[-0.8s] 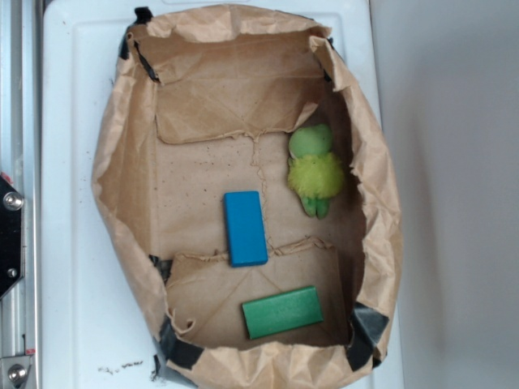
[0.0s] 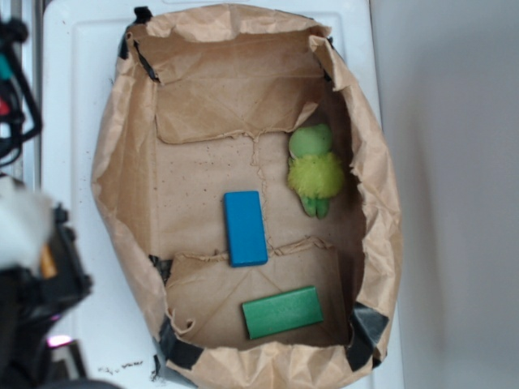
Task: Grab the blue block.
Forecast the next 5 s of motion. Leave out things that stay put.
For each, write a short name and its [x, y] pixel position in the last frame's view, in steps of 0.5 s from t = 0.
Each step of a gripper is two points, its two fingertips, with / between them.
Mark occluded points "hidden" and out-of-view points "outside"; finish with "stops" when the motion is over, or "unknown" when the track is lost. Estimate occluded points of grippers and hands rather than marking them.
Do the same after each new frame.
black robot gripper: outside outside outside [239, 164]/[238, 233] [256, 174]/[253, 243] [262, 210]/[254, 275] [277, 227]/[269, 292] [283, 227]/[276, 292] [284, 186]/[288, 251] [291, 169]/[297, 232] [289, 173]/[289, 233]

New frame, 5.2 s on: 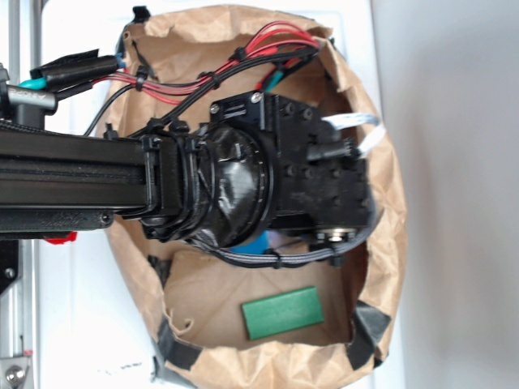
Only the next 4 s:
blue block: [246, 229] [252, 226] [259, 224] [259, 222] [253, 217] [228, 233] [221, 236] [170, 225] hidden
black robot gripper: [280, 174]/[277, 233] [253, 200]/[275, 216] [239, 213]/[277, 208] [241, 211]/[279, 212] [234, 208]/[273, 213] [215, 212]/[251, 237] [208, 210]/[247, 243] [156, 207]/[201, 234] [178, 219]/[227, 247]

